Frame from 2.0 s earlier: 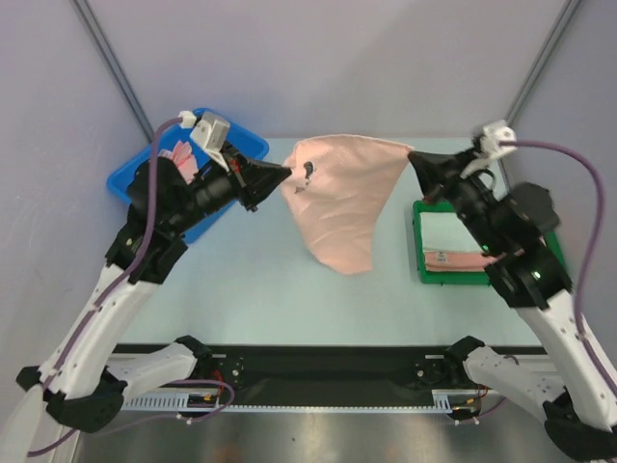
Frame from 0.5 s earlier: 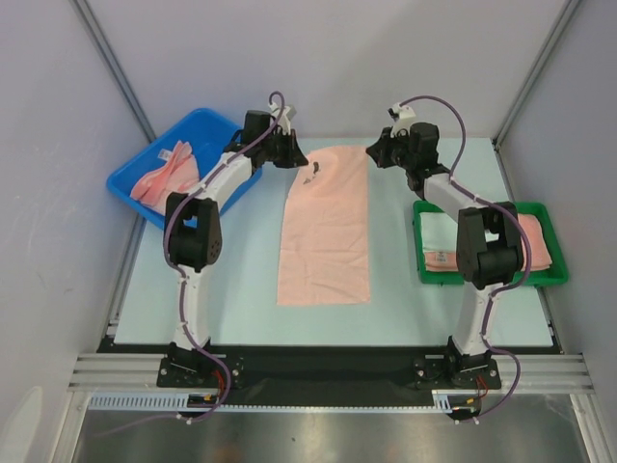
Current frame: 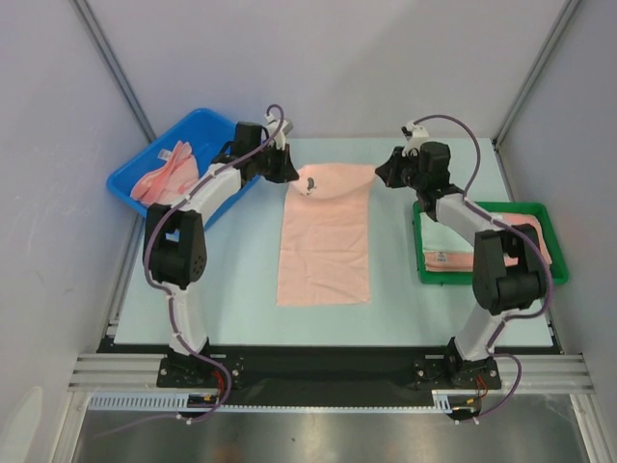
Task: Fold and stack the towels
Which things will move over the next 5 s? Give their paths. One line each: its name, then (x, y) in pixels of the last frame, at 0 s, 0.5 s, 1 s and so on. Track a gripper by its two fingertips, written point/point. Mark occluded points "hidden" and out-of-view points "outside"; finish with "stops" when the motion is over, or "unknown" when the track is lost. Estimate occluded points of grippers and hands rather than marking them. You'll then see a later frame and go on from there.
light pink towel with animal print: (326, 234) (324, 256) stops
robot's left gripper: (299, 177)/(299, 177) (294, 225)/(294, 225) (278, 249)/(286, 250) (271, 256)/(284, 254) (280, 268)/(292, 264) (280, 267)/(292, 263) (270, 266)/(286, 262) (273, 266)/(289, 260) (277, 269)/(289, 267) (275, 261)/(284, 261) (282, 264)/(290, 265)
robot's right gripper: (377, 170)/(377, 170) (366, 225)/(366, 225) (365, 264)/(365, 264) (363, 274)/(371, 274) (363, 271)/(372, 275) (358, 272)/(363, 276) (354, 249)/(354, 249) (356, 230)/(356, 230) (358, 228)/(358, 228) stops

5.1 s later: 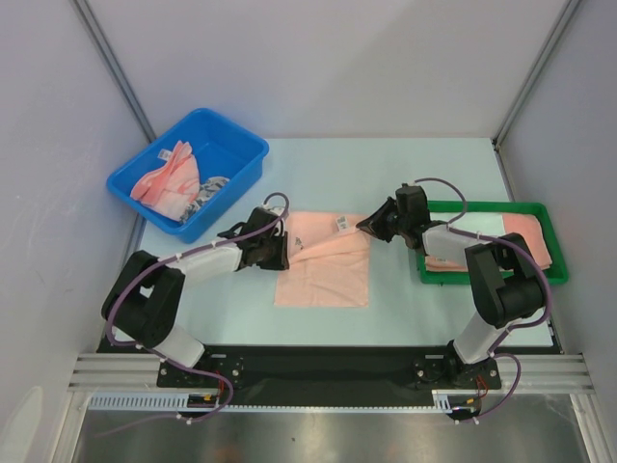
light pink towel with animal print: (324, 258) (324, 258) (324, 261) (326, 267) (326, 268) (326, 269) (326, 269) (326, 269) (324, 271) stops
robot's left gripper: (284, 266)/(288, 266) (283, 257)/(283, 257) (281, 265)/(281, 265) (280, 297)/(280, 297) (267, 295)/(279, 300) (276, 299)/(281, 299) (280, 297)/(283, 297) (279, 292)/(279, 292) (276, 291)/(276, 291) (275, 309)/(275, 309) (268, 296)/(278, 296)
robot's right gripper: (360, 225)/(360, 225) (361, 225)/(361, 225) (369, 257)/(369, 257) (371, 285)/(371, 285) (370, 294)/(370, 294) (372, 297)/(372, 297) (372, 297)/(372, 297) (372, 296)/(372, 296) (371, 293)/(371, 293) (371, 307)/(371, 307) (375, 294)/(379, 296)

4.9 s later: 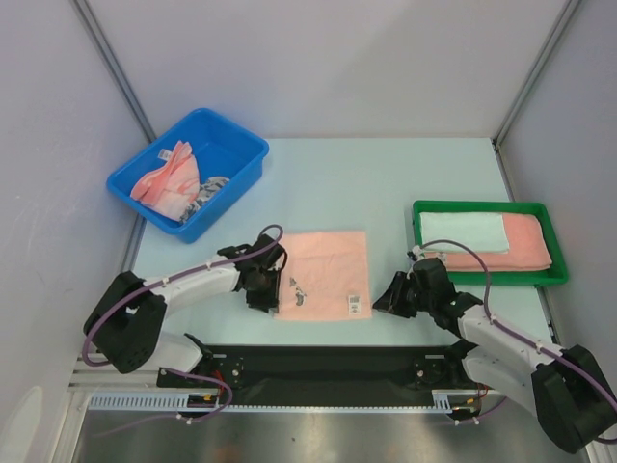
light pink towel with animal print: (322, 275) (322, 275) (322, 275) (322, 275) (322, 275) (322, 275) (322, 275) (323, 271) (327, 267) (332, 226) (329, 219)
robot's left gripper: (269, 309)/(276, 309) (265, 251)/(274, 250) (271, 242)/(280, 242) (270, 237)/(278, 237) (274, 231)/(283, 232) (275, 234)/(283, 237) (278, 232)/(285, 235) (284, 233)/(284, 233) (284, 229)/(284, 229) (282, 195)/(282, 195) (276, 187)/(276, 187)
robot's right gripper: (374, 305)/(378, 307) (361, 251)/(369, 252) (361, 243)/(364, 243) (360, 238)/(365, 238) (361, 233)/(370, 231) (358, 230)/(365, 226) (357, 237)/(362, 233) (360, 227)/(360, 227) (365, 223)/(365, 223) (374, 179)/(374, 179) (384, 179)/(384, 179)

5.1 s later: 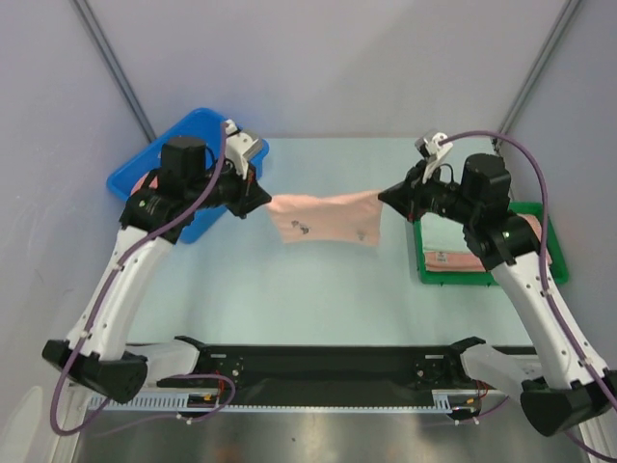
light pink towel with animal print: (328, 218) (325, 268) (327, 255) (328, 251) (328, 260) (330, 267) stops
robot's left gripper: (271, 197)/(271, 197) (284, 218)/(284, 218) (289, 212)/(289, 212) (285, 216)/(285, 216) (287, 236)/(287, 236) (285, 266)/(285, 266) (288, 272)/(292, 275) (282, 280)/(289, 282) (287, 286)/(287, 286) (278, 287)/(287, 288) (292, 274)/(298, 275)
robot's right gripper: (381, 193)/(381, 193) (368, 222)/(368, 222) (366, 209)/(366, 209) (368, 217)/(368, 217) (370, 239)/(370, 239) (374, 261)/(374, 261) (376, 269)/(384, 270) (371, 273)/(380, 274) (376, 284)/(376, 284) (375, 282)/(382, 283) (363, 259)/(368, 260)

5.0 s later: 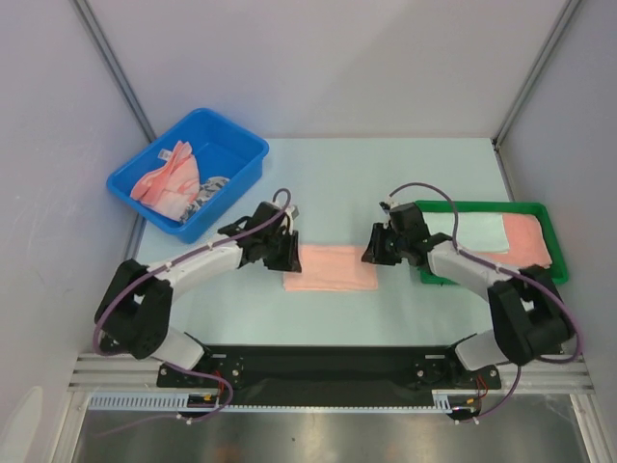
light pink towel with animal print: (330, 267) (330, 267) (330, 267) (329, 266) (329, 266) (342, 260) (397, 232) (435, 224) (453, 223) (461, 224) (467, 225)
robot's left gripper: (293, 270)/(300, 270) (288, 284)/(296, 284) (292, 255)/(299, 254) (285, 252)/(295, 252) (276, 245)/(287, 245) (265, 242)/(276, 242) (264, 242)/(275, 243) (263, 244)/(273, 244) (263, 238)/(273, 239) (264, 226)/(274, 227) (266, 225)/(276, 225)
robot's right gripper: (364, 258)/(369, 259) (368, 254)/(372, 254) (366, 244)/(370, 244) (363, 235)/(378, 236) (364, 270)/(379, 271) (371, 266)/(371, 266) (430, 215)/(430, 215) (477, 219)/(477, 219) (494, 221)/(494, 221) (502, 224)/(502, 224) (502, 221)/(515, 225)

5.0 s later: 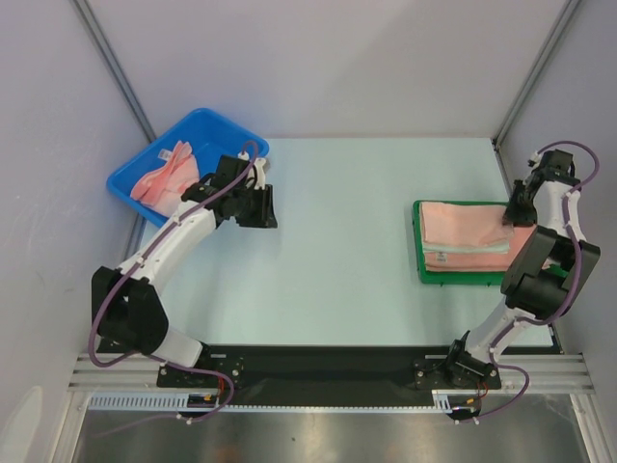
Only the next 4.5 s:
coral striped towel: (169, 182) (169, 182) (169, 182) (169, 182) (175, 168) (248, 174) (328, 243) (335, 274) stops
robot's left gripper: (266, 224)/(276, 225) (262, 206)/(273, 206) (181, 176)/(196, 169) (166, 174)/(179, 171) (172, 174)/(172, 174) (249, 113)/(249, 113) (275, 289)/(282, 290) (304, 271)/(313, 274) (302, 295)/(312, 298) (308, 291)/(315, 292)
robot's right gripper: (505, 222)/(512, 224) (480, 199)/(505, 210) (434, 217)/(454, 227) (433, 170)/(456, 179) (425, 168)/(445, 177) (431, 171)/(453, 179) (382, 222)/(405, 225) (371, 293)/(388, 293) (385, 312)/(400, 318) (385, 319)/(393, 323)

